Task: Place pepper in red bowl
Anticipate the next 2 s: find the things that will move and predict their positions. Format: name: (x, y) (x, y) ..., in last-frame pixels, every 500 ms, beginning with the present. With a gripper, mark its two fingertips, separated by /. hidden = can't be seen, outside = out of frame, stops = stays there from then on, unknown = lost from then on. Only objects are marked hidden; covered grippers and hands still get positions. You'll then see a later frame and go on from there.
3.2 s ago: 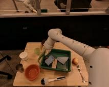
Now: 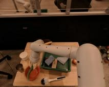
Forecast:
robot's right gripper: (31, 68)/(31, 68) (29, 70)/(29, 70) (30, 70)/(28, 70) (34, 72)/(26, 67) (36, 72)/(24, 66)

